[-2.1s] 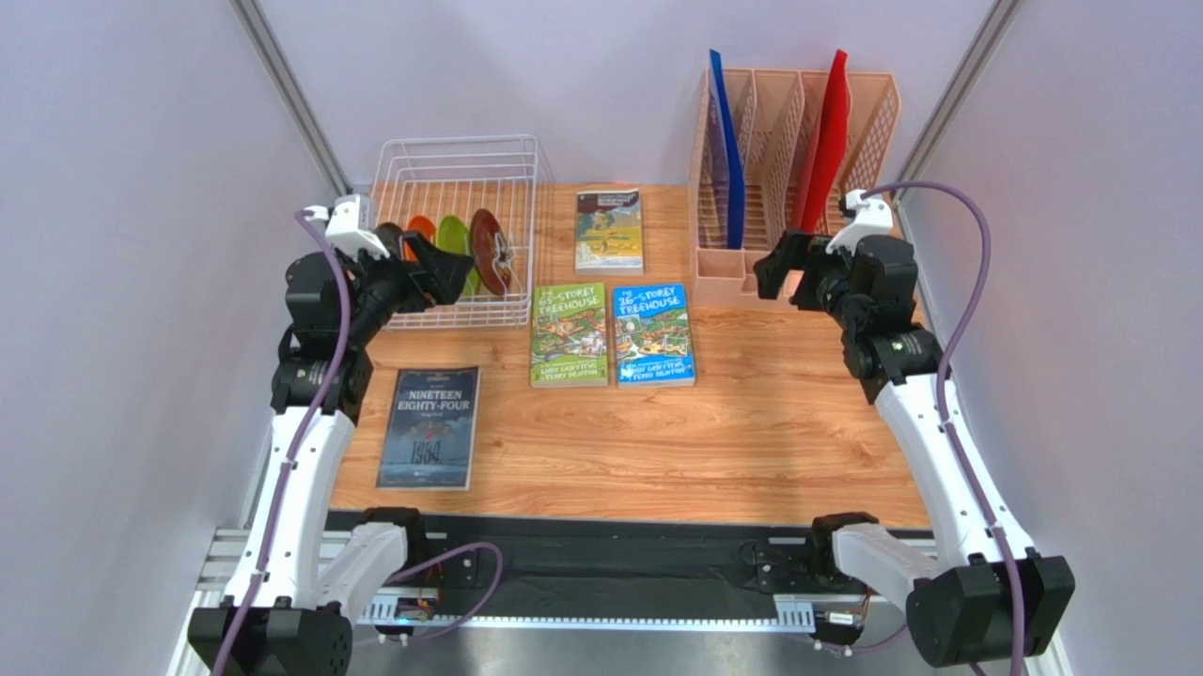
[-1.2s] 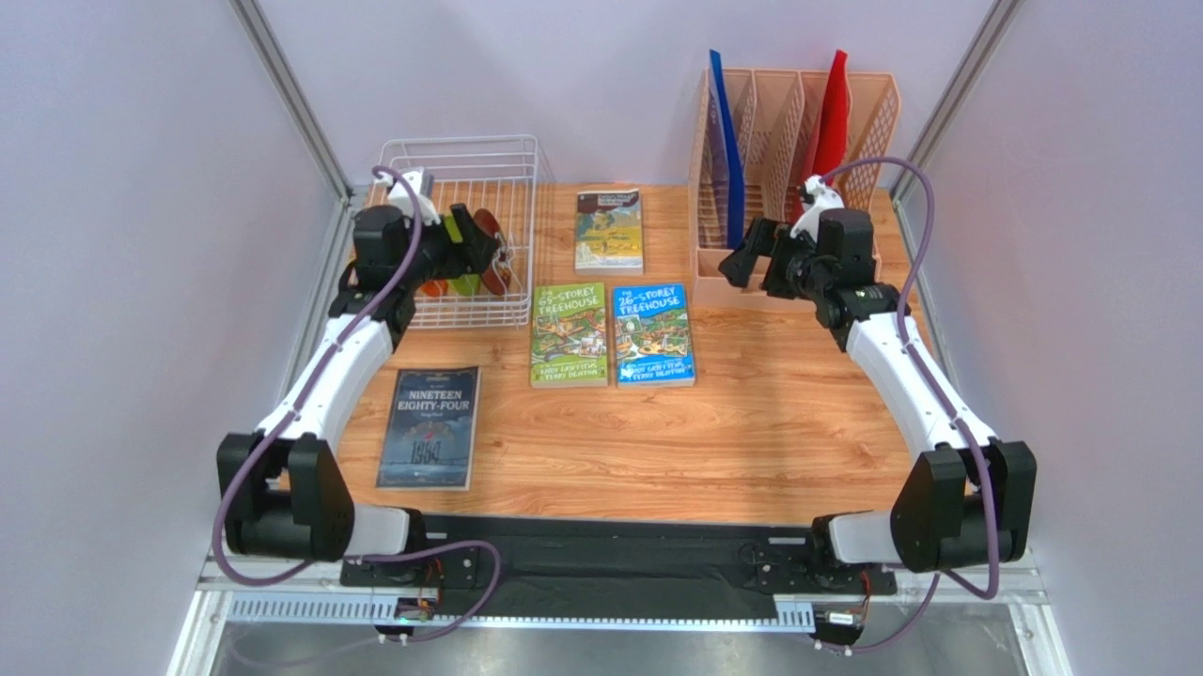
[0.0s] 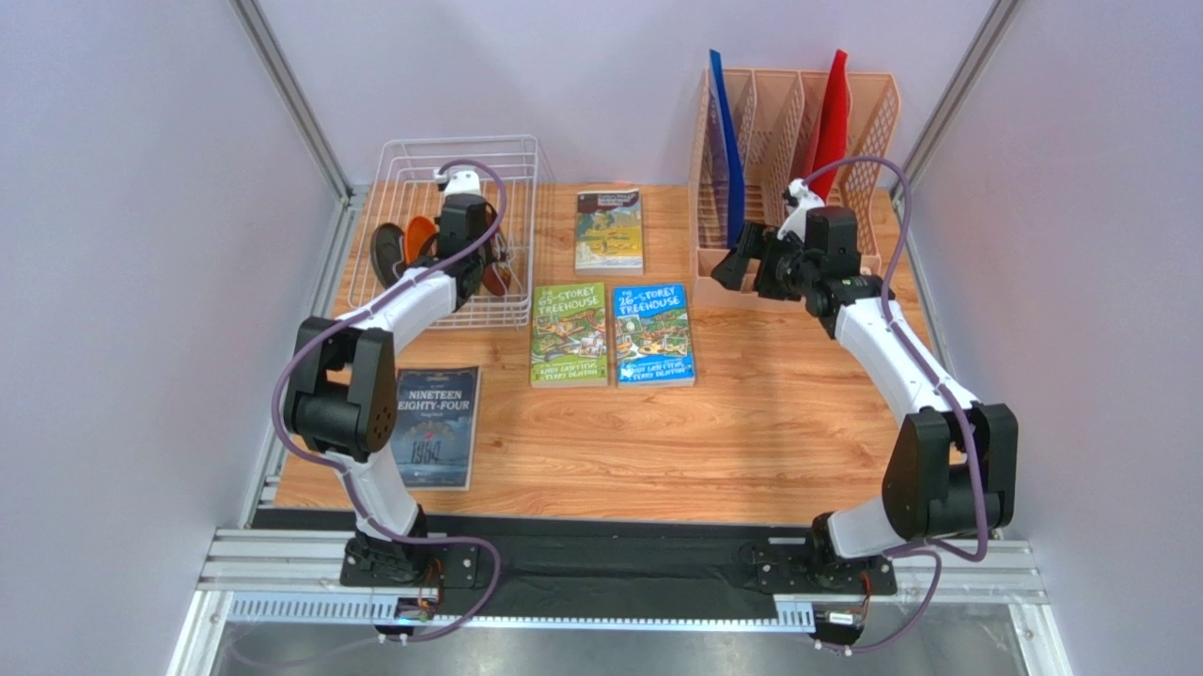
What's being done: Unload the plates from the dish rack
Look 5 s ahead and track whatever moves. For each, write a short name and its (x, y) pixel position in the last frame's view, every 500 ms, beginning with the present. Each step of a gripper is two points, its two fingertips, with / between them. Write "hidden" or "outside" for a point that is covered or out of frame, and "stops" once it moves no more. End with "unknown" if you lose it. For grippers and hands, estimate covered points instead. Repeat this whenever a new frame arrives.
red floral plate: (491, 252) (493, 249) (497, 242) (544, 286) (577, 294) (609, 299) (657, 316) (749, 366) (761, 384) (759, 396) (758, 396)
robot's left gripper: (472, 245)/(475, 244) (473, 239)/(476, 239) (456, 220)/(460, 220) (518, 296)/(521, 295) (548, 289)/(550, 289) (559, 291)/(568, 286) (514, 279)/(553, 272) (451, 290)/(502, 281) (441, 293)/(494, 285) (439, 294)/(492, 287) (425, 290)/(477, 280)
robot's right gripper: (716, 273)/(756, 280) (715, 275)/(757, 283) (690, 273)/(728, 277) (615, 286)/(642, 290) (607, 287)/(627, 294) (615, 299)/(615, 300) (670, 324)/(672, 324) (767, 376)/(770, 378) (778, 394)/(783, 398) (773, 411)/(795, 428) (776, 404)/(802, 423)

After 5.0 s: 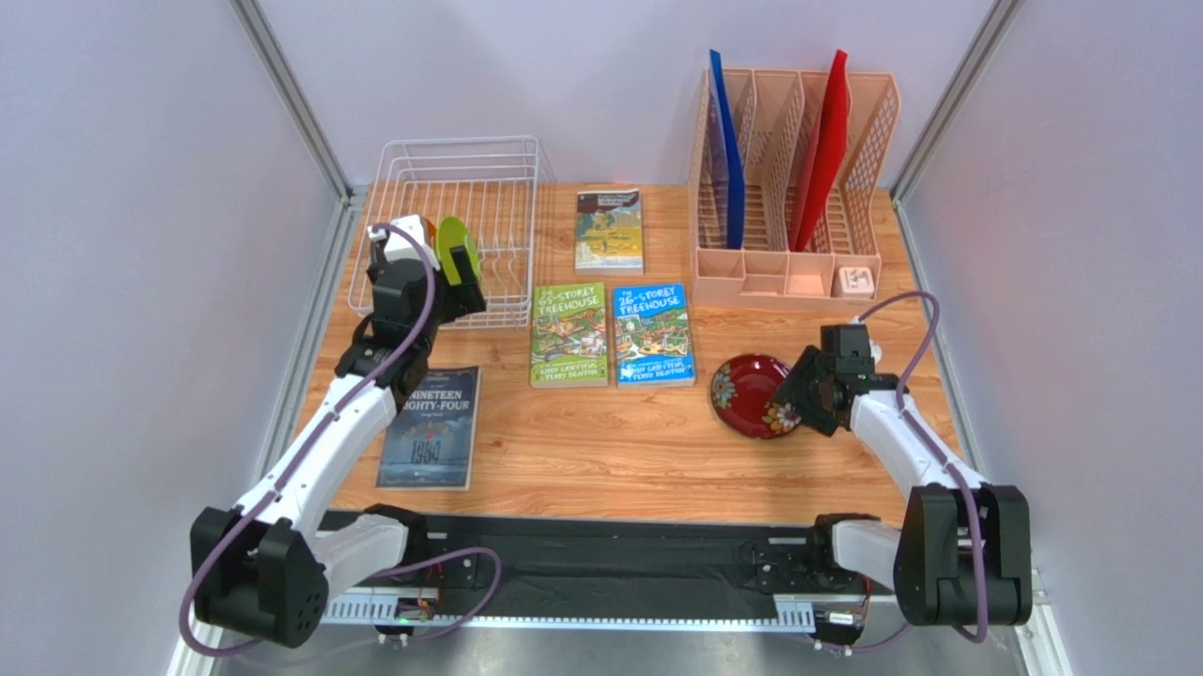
lime green plate: (457, 255) (457, 255) (457, 255) (457, 255) hidden hidden (579, 312) (596, 316) (608, 320) (614, 325) (625, 341)
robot's left gripper: (422, 289)/(474, 278) (419, 251)/(464, 238) (429, 254)/(454, 247) (438, 250)/(440, 250) (453, 249)/(455, 249) (425, 219)/(426, 219) (522, 279)/(522, 279) (564, 308)/(564, 308) (569, 311)/(569, 311) (573, 315)/(573, 315) (588, 328)/(588, 328)
robot's right gripper: (777, 400)/(804, 419) (801, 327)/(828, 344) (792, 331)/(816, 345) (783, 331)/(807, 345) (781, 331)/(806, 345) (771, 328)/(797, 342) (712, 320)/(736, 326) (659, 326)/(679, 331) (659, 327)/(680, 331) (664, 323)/(686, 326) (656, 331)/(670, 335)

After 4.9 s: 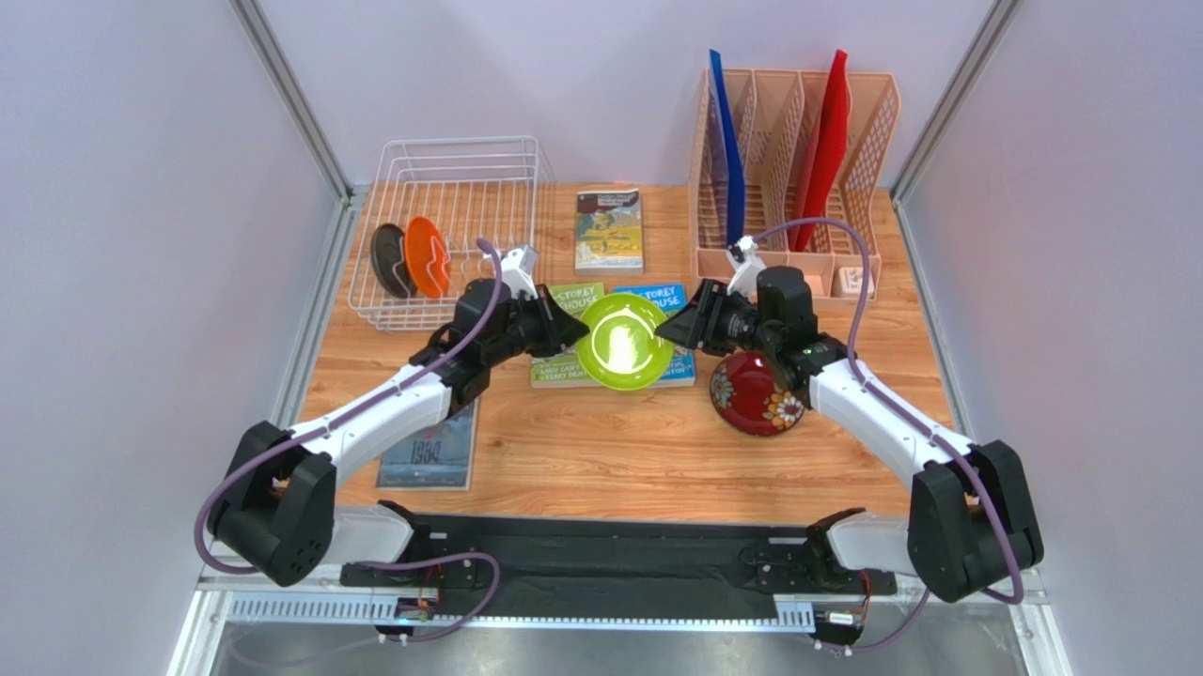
lime green plate: (624, 342) (633, 336) (700, 331) (754, 369) (759, 390) stops
robot's left gripper: (588, 328)/(588, 328) (597, 321)/(597, 321) (552, 320)/(595, 321) (478, 294)/(532, 294) (467, 294)/(522, 292) (464, 291)/(519, 290) (406, 272)/(457, 259) (394, 257)/(438, 244) (402, 250)/(417, 245) (409, 252)/(409, 252) (395, 243)/(395, 243)
robot's right gripper: (655, 331)/(671, 334) (649, 336)/(662, 339) (722, 338)/(723, 339) (774, 381)/(775, 382) (772, 402)/(785, 413) (771, 390)/(805, 414) (777, 354)/(813, 376) (767, 350)/(796, 367) (764, 347)/(792, 364) stops

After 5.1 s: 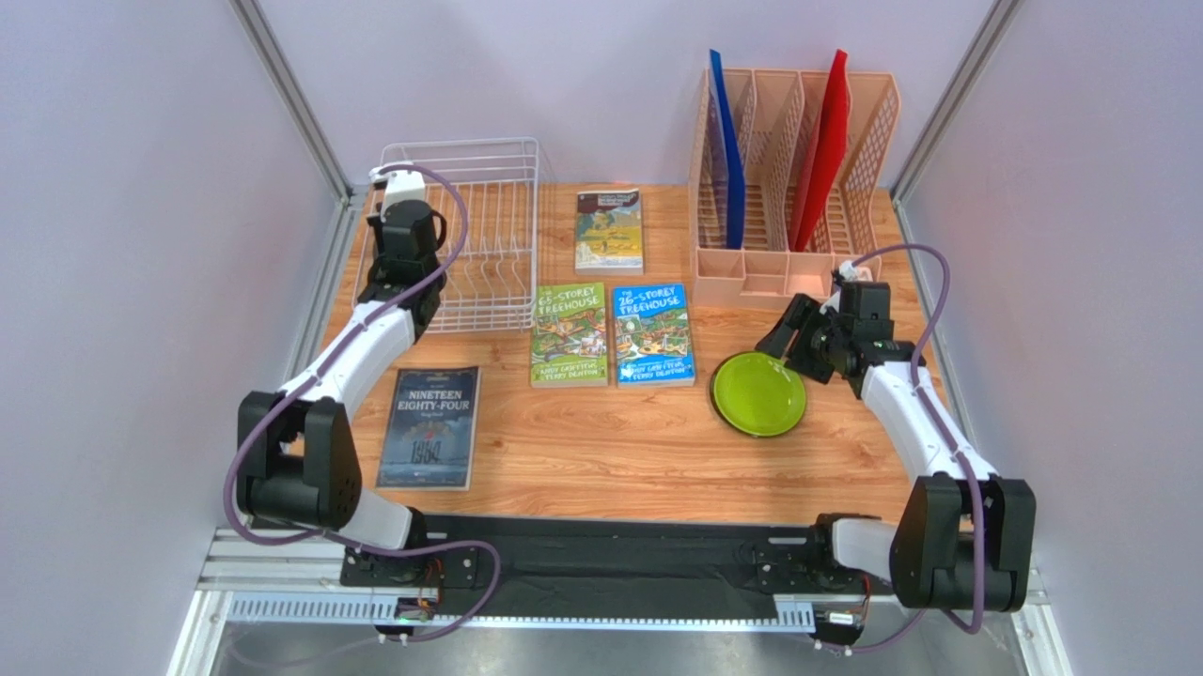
orange plate: hidden (453, 238) (573, 323) (611, 337) (669, 356) (755, 378) (764, 392) stops
robot's left gripper: (389, 233)/(389, 233) (421, 244)/(421, 244) (540, 321)/(540, 321) (581, 331)/(581, 331) (573, 341)/(603, 339) (472, 294)/(526, 292) (459, 298)/(515, 296) (458, 302)/(513, 299) (380, 278)/(431, 262) (363, 273)/(405, 255) (378, 275)/(399, 265)
robot's right gripper: (758, 347)/(786, 362) (747, 339)/(777, 352) (682, 337)/(710, 342) (649, 335)/(673, 342) (676, 341)/(677, 341) (786, 384)/(787, 385) (793, 399)/(795, 401) (780, 388)/(810, 414) (788, 346)/(819, 369) (777, 339)/(805, 360) (774, 338)/(801, 358)

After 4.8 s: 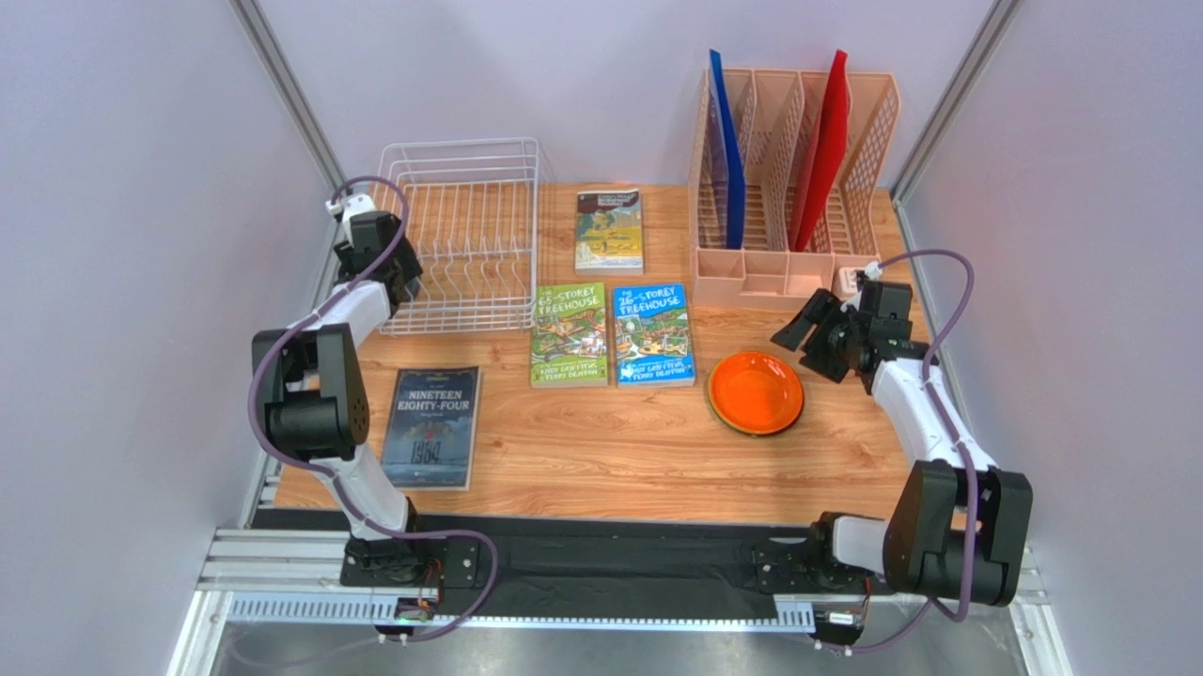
dark teal plate: (397, 265) (398, 263) (398, 265) hidden (447, 235) (571, 317) (616, 337) (653, 346) (712, 338) (765, 376) (759, 381)
robot's left gripper: (372, 277)/(402, 263) (380, 269)/(388, 265) (382, 270)/(389, 268) (370, 250)/(375, 249) (415, 243)/(421, 241) (546, 327)/(550, 325) (589, 336)/(592, 336) (601, 345)/(605, 344) (582, 345)/(619, 344) (502, 332)/(552, 337) (479, 334)/(532, 338)
robot's right gripper: (775, 338)/(802, 358) (772, 340)/(799, 360) (769, 343)/(796, 362) (769, 340)/(798, 358) (757, 330)/(788, 344) (690, 340)/(715, 345) (650, 345)/(673, 349) (648, 338)/(649, 338) (732, 339)/(734, 340) (787, 380)/(790, 382) (779, 384)/(782, 386)

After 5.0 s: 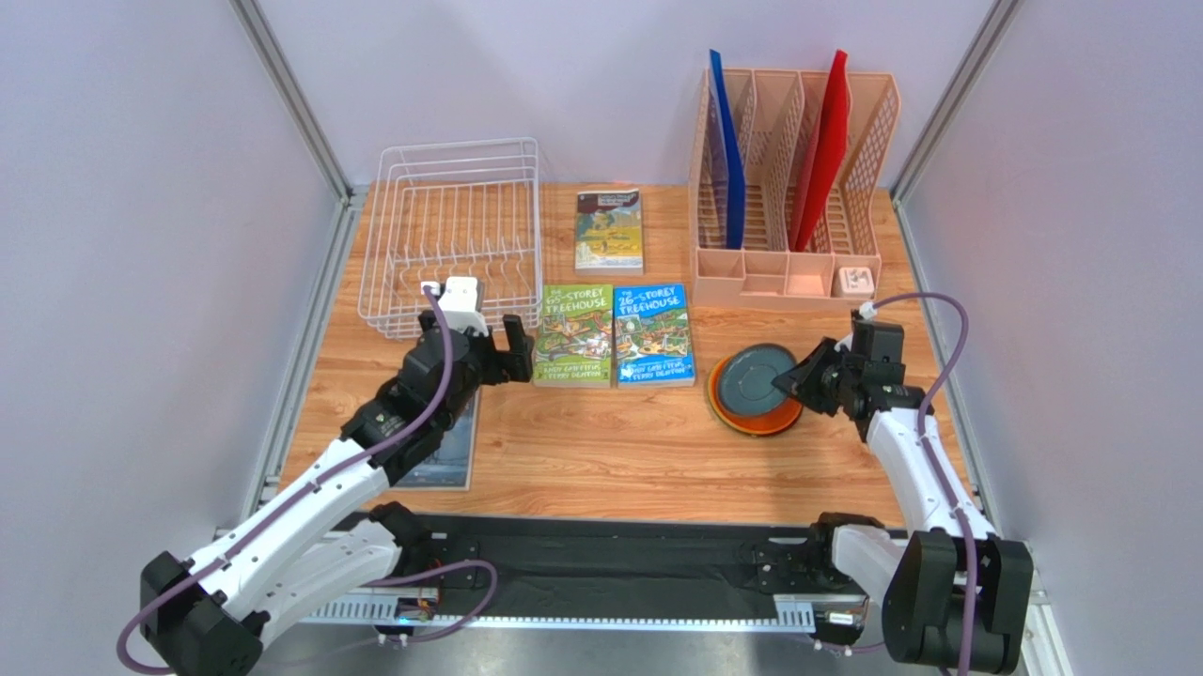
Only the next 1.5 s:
robot's right gripper: (779, 384)/(782, 386) (766, 373)/(793, 393) (771, 373)/(811, 401) (771, 345)/(818, 365)

